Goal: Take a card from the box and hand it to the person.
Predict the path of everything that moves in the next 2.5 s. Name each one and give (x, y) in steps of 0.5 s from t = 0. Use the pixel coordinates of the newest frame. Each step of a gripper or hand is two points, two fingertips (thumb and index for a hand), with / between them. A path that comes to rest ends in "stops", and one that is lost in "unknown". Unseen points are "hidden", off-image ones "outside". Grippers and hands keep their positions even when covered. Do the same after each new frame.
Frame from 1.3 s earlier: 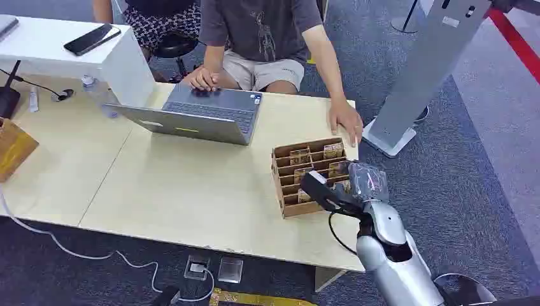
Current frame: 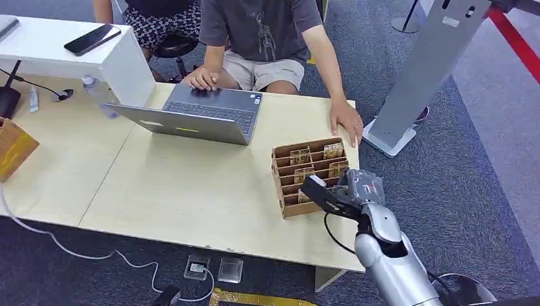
robot gripper: (342, 192)/(344, 182) (342, 189)/(344, 185) (341, 184)/(343, 181) (341, 159)/(343, 156) (342, 130)/(344, 126) (343, 106)/(344, 102)
human hand on the right: (335, 134)/(354, 145) (335, 134)/(354, 145) (340, 104)/(358, 116) (338, 100)/(354, 110) (334, 105)/(348, 111) (332, 109)/(343, 112)

